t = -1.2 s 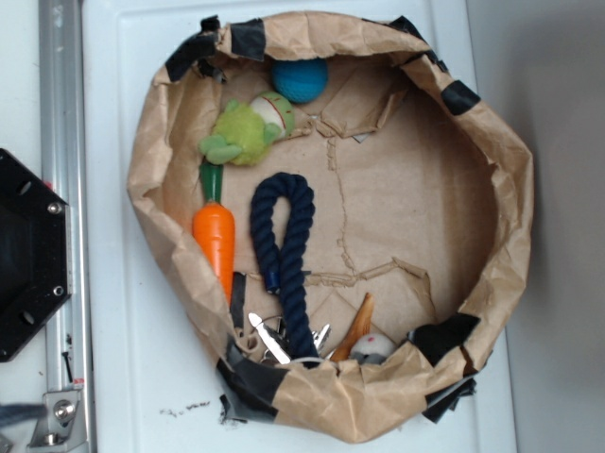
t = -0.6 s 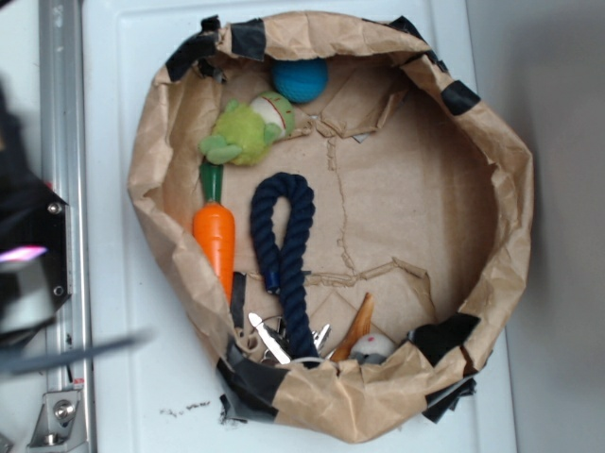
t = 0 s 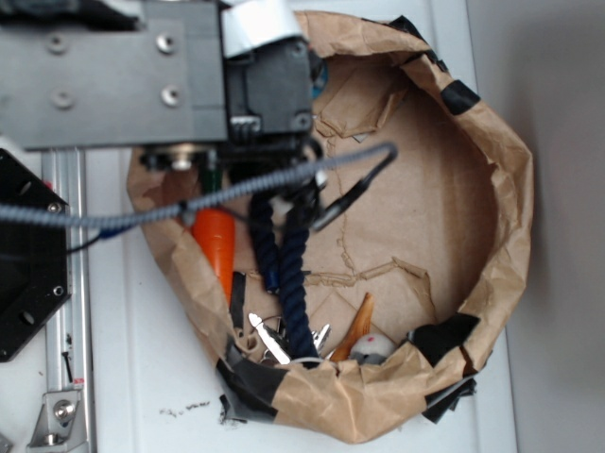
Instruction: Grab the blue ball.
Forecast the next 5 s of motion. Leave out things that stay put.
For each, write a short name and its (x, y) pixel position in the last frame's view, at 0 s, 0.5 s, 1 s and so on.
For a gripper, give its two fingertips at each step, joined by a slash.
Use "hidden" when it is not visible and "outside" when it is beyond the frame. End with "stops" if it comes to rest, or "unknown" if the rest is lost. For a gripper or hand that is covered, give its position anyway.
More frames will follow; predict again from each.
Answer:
black robot gripper: (232, 118)/(269, 175) (257, 101)/(309, 149) (265, 113)/(319, 160) (273, 125)/(329, 172) (265, 118)/(322, 165) (260, 105)/(316, 150) (272, 110)/(326, 156) (278, 131)/(332, 177) (261, 119)/(315, 161) (249, 87)/(301, 128) (244, 89)/(294, 133)

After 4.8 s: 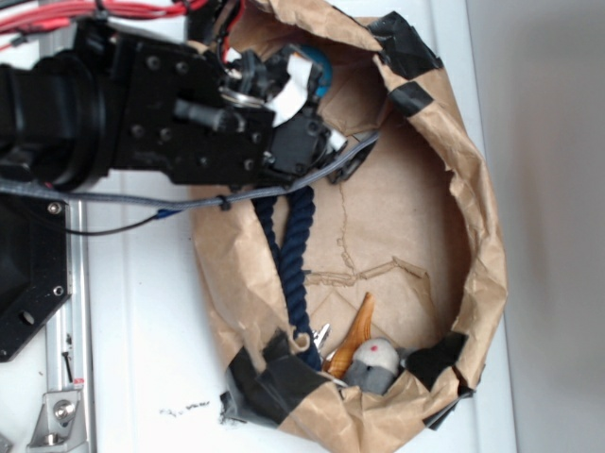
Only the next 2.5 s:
black robot gripper: (257, 79)/(307, 123) (237, 94)/(287, 139) (265, 69)/(311, 114) (280, 59)/(319, 97) (285, 93)/(318, 131) (288, 127)/(317, 168)

